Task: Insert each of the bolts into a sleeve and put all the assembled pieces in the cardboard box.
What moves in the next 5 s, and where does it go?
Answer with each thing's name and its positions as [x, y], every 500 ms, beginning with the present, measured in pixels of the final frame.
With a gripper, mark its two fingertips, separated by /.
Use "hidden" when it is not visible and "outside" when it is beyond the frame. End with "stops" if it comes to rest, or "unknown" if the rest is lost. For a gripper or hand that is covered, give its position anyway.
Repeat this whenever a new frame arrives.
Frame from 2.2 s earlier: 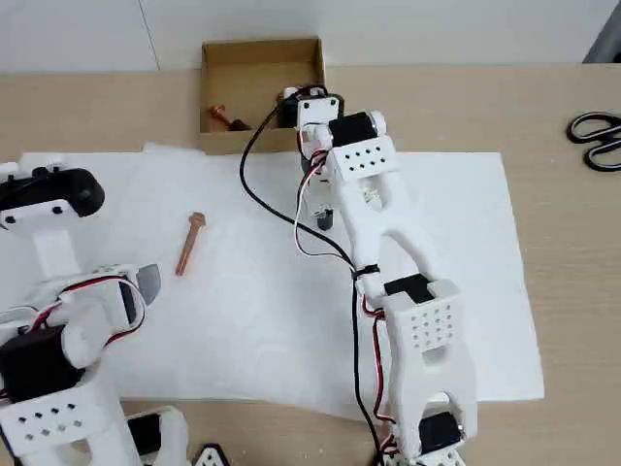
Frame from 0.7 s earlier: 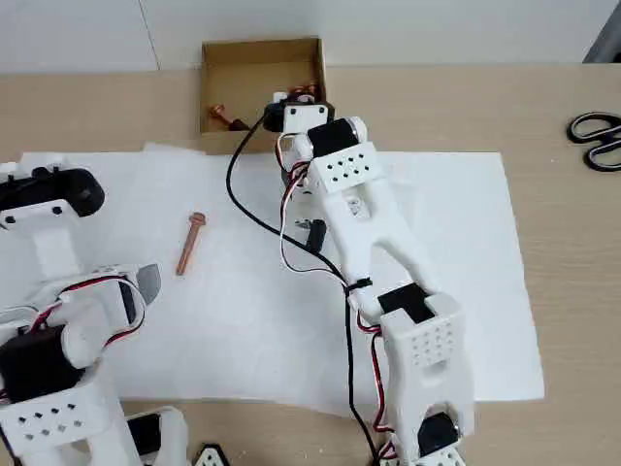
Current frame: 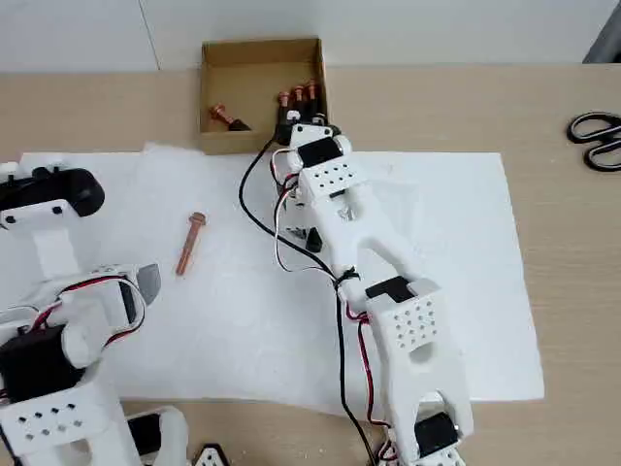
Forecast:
copper bolt: [191, 243] [191, 243] [191, 243] [191, 243] [191, 243] [191, 243] [191, 243] [190, 243] [185, 242] [184, 235] [182, 226]
black sleeve: [314, 238] [325, 240] [335, 242] [344, 243] [351, 242] [363, 241] [370, 243] [371, 247] [371, 247] hidden hidden
left gripper: [101, 275]/[156, 265] [101, 275]/[156, 265] [101, 275]/[156, 265] [101, 275]/[156, 265] [101, 273]/[156, 264] [120, 259]/[172, 256] [174, 232]/[215, 235] [172, 236]/[197, 236] [177, 234]/[194, 234] [177, 224]/[193, 223] [176, 211]/[192, 211]
right gripper: [296, 233]/[331, 223] [309, 235]/[339, 227] [322, 237]/[348, 230] [332, 238]/[354, 232] [339, 237]/[360, 231] [350, 236]/[371, 231] [358, 237]/[379, 233] [359, 240]/[379, 235] [359, 240]/[379, 235] [359, 235]/[380, 230] [359, 229]/[381, 223]

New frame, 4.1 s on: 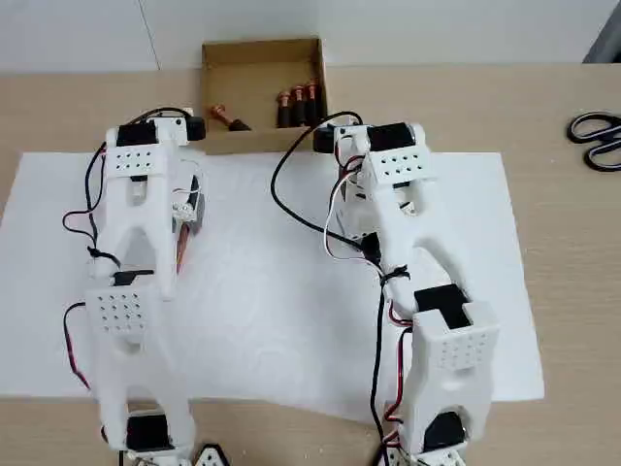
copper bolt: [184, 242] [183, 233] [182, 224] [182, 209] [187, 192] [214, 182] [269, 191] [301, 207] [306, 219] [310, 232] [315, 245]
left gripper: [178, 234]/[194, 233] [177, 221]/[193, 221] [175, 208]/[192, 209] [176, 190]/[193, 191] [180, 169]/[197, 170] [210, 159]/[228, 156] [266, 168]/[285, 166] [296, 184]/[316, 186] [301, 199]/[321, 201] [305, 214]/[324, 216] [310, 229]/[328, 231]
right gripper: [359, 240]/[379, 235] [359, 234]/[380, 228] [359, 227]/[381, 222] [363, 226]/[386, 220] [356, 226]/[378, 219] [338, 232]/[359, 225] [324, 249]/[345, 240] [317, 262]/[338, 252] stops

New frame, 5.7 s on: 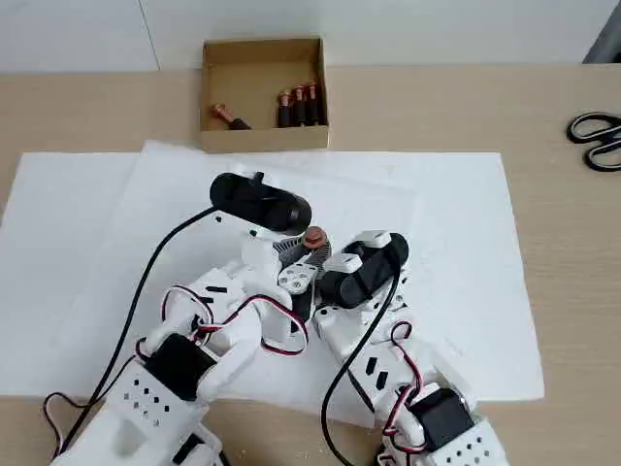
copper bolt: [312, 255] hidden hidden [333, 252] [285, 105] hidden hidden hidden hidden [266, 110] [266, 110]
left gripper: [307, 240]/[325, 242] [291, 235]/[334, 245] [275, 230]/[343, 248] [132, 255]/[222, 240] [126, 264]/[217, 249] [126, 265]/[217, 249] [126, 265]/[217, 250] [120, 266]/[213, 250] [91, 264]/[194, 249] [82, 261]/[188, 247] [104, 255]/[200, 243]
right gripper: [314, 266]/[336, 256] [316, 266]/[338, 256] [318, 265]/[340, 255] [324, 244]/[345, 236] [281, 96]/[300, 89] [271, 98]/[290, 91] [261, 100]/[280, 93] [263, 91]/[286, 85] [318, 39]/[357, 32] [366, 59]/[425, 52] [404, 185]/[488, 183]

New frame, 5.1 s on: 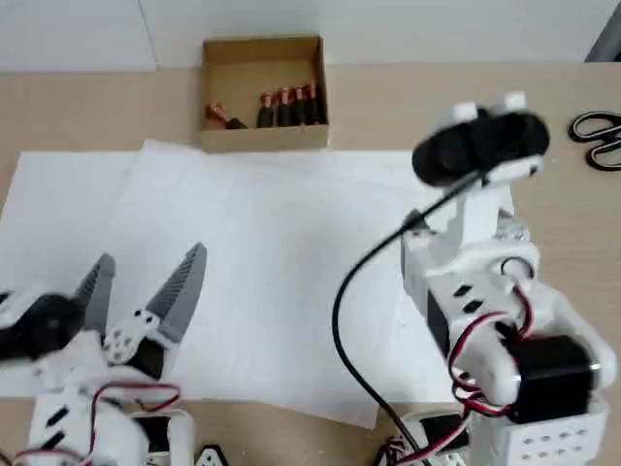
left gripper: [109, 254]/[202, 243] [140, 249]/[217, 234] [157, 272]/[227, 257] [162, 282]/[230, 266] stops
right gripper: [411, 211]/[501, 210] [416, 225]/[477, 225] [413, 249]/[468, 253] [408, 275]/[463, 278] stops

